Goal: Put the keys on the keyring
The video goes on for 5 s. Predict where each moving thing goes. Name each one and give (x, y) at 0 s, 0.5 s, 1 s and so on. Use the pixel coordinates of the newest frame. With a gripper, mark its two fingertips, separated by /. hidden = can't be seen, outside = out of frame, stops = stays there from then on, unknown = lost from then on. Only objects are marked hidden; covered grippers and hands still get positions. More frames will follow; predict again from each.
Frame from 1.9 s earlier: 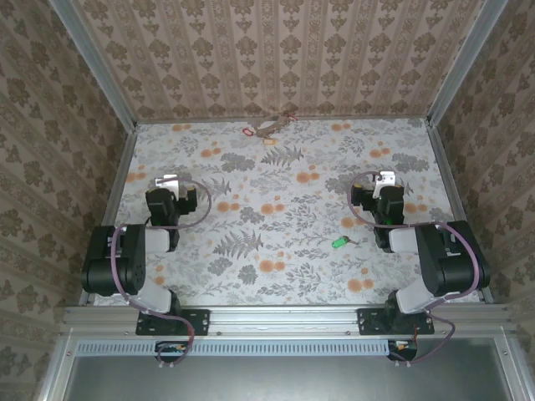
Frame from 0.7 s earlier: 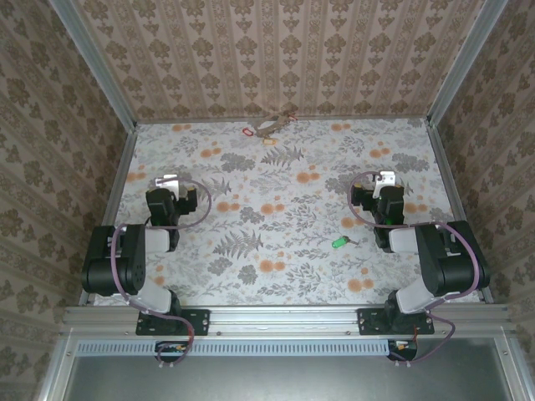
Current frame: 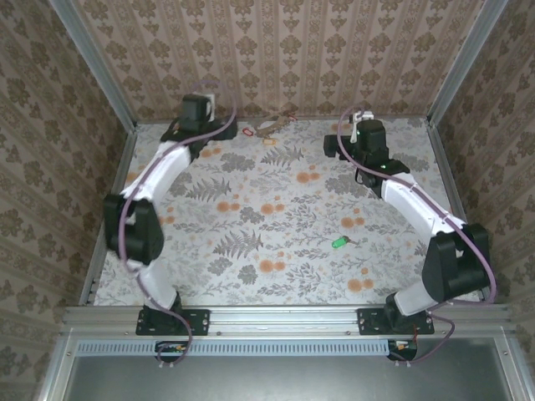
robot's left gripper: (201, 125)/(230, 124) (240, 132)/(260, 129) (244, 134)/(261, 128) (252, 134)/(264, 126) (254, 137)/(261, 132) (258, 137)/(260, 136) (261, 142)/(261, 142) (262, 162)/(262, 162) (264, 139)/(277, 138) (248, 147)/(262, 149) (248, 146)/(262, 151)
robot's right gripper: (332, 138)/(362, 138) (315, 147)/(343, 146) (313, 152)/(340, 151) (323, 148)/(351, 147) (333, 145)/(361, 147) (345, 144)/(374, 148) (347, 147)/(375, 151) (347, 148)/(374, 153) (343, 159)/(370, 163) (332, 167)/(359, 170) (331, 171)/(359, 174)

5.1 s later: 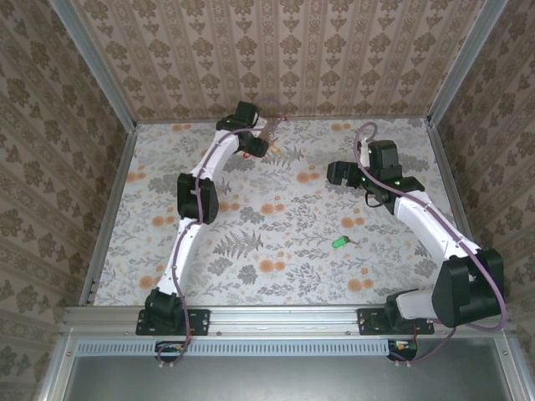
metal keyring holder with tagged keys: (265, 134) (265, 134) (265, 134) (267, 146) (270, 160) (273, 177) (276, 203) (278, 228) (279, 236) stops
robot's left gripper: (248, 145)/(261, 151) (256, 146)/(263, 150) (256, 147)/(259, 149) (259, 146)/(259, 146) (268, 143)/(268, 143) (274, 210)/(274, 210) (282, 246)/(287, 249) (253, 219)/(267, 222) (270, 207)/(280, 210) (280, 211)/(286, 214) (281, 215)/(288, 219)
robot's right gripper: (332, 170)/(360, 172) (341, 165)/(370, 167) (347, 160)/(376, 163) (353, 158)/(383, 161) (355, 158)/(385, 161) (351, 187)/(378, 192) (343, 211)/(367, 217) (316, 223)/(336, 222) (308, 219)/(325, 218) (316, 223)/(339, 223) (319, 219)/(343, 220)

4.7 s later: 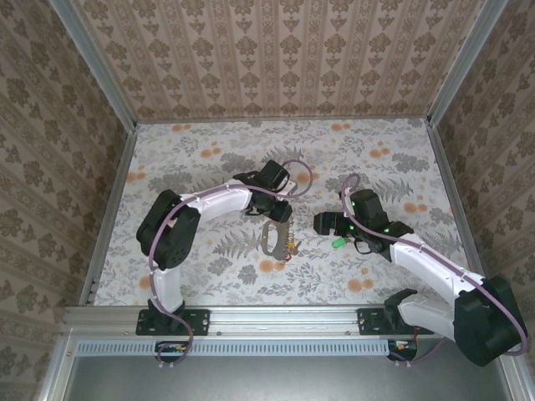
robot's right gripper: (317, 221)/(341, 221) (320, 218)/(344, 219) (323, 218)/(347, 219) (324, 216)/(348, 218) (326, 214)/(350, 216) (324, 210)/(345, 208) (308, 223)/(317, 211) (296, 228)/(303, 212) (293, 228)/(300, 211) (290, 228)/(294, 214) (284, 232)/(287, 219)

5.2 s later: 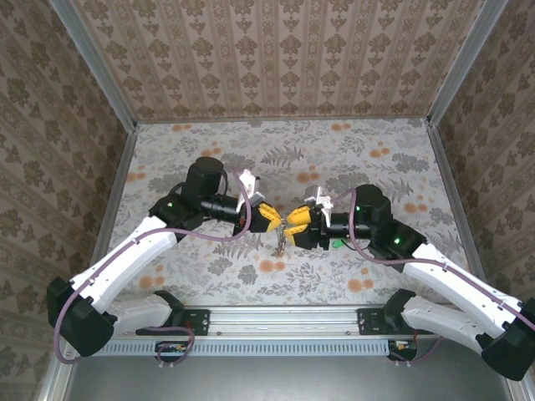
metal keyring holder with tagged keys: (281, 237) (283, 241) (283, 242) (282, 243) (281, 245) (283, 248) (281, 245) (279, 242) (282, 249) (288, 239) (280, 243)
robot's left gripper: (280, 222)/(280, 222) (281, 221)/(281, 221) (281, 221)/(281, 221) (280, 221)/(280, 221) (279, 221)/(279, 221) (280, 222)/(280, 222) (272, 221)/(273, 232) (280, 220)/(281, 231) (285, 226)/(285, 226) stops
robot's right gripper: (284, 232)/(286, 221) (284, 233)/(285, 223) (286, 233)/(288, 222) (287, 232)/(291, 217) (283, 229)/(285, 222) (283, 225)/(283, 225) (294, 225)/(294, 225) (289, 227)/(289, 227) (288, 227)/(288, 227) (292, 235)/(296, 222) (291, 230)/(293, 222)

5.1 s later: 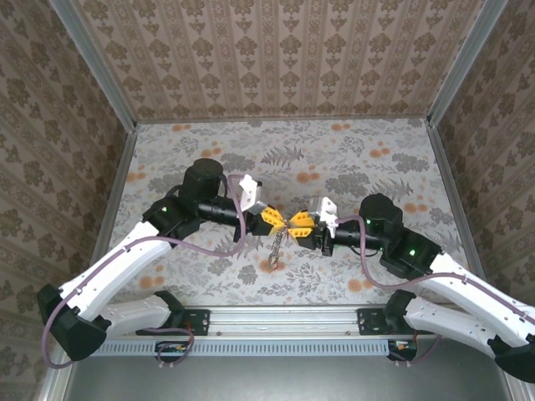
metal keyring holder with tagged keys: (278, 245) (287, 241) (291, 241) (282, 249) (274, 253) (290, 238) (282, 246) (282, 249) (286, 239) (282, 246) (283, 243)
robot's left gripper: (283, 225)/(283, 225) (284, 225)/(284, 225) (284, 227)/(284, 227) (283, 231)/(283, 231) (282, 229)/(282, 229) (278, 220)/(279, 227) (282, 213)/(282, 221) (280, 214)/(279, 223) (284, 221)/(284, 222) stops
robot's right gripper: (288, 230)/(290, 223) (286, 226)/(286, 225) (287, 229)/(288, 224) (286, 228)/(289, 217) (287, 227)/(287, 227) (290, 229)/(290, 229) (288, 225)/(288, 225) stops

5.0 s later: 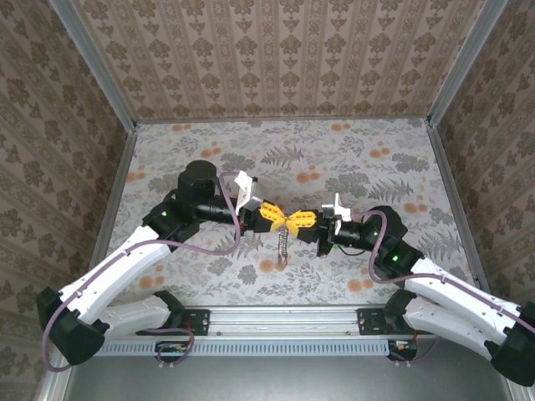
robot's left gripper: (284, 220)/(284, 220) (286, 225)/(286, 225) (285, 228)/(285, 228) (287, 223)/(287, 228) (288, 223)/(288, 225) (286, 221)/(286, 221) (277, 221)/(277, 221) (279, 224)/(279, 224) (277, 218)/(277, 218) (276, 215)/(276, 215) (276, 213)/(276, 213)
robot's right gripper: (287, 222)/(287, 221) (289, 224)/(292, 216) (289, 227)/(289, 226) (289, 225)/(289, 225) (290, 223)/(290, 223) (290, 225)/(295, 210) (334, 218)/(357, 215) (339, 235)/(360, 234) (337, 235)/(350, 232) (336, 238)/(346, 236) (337, 239)/(346, 237)

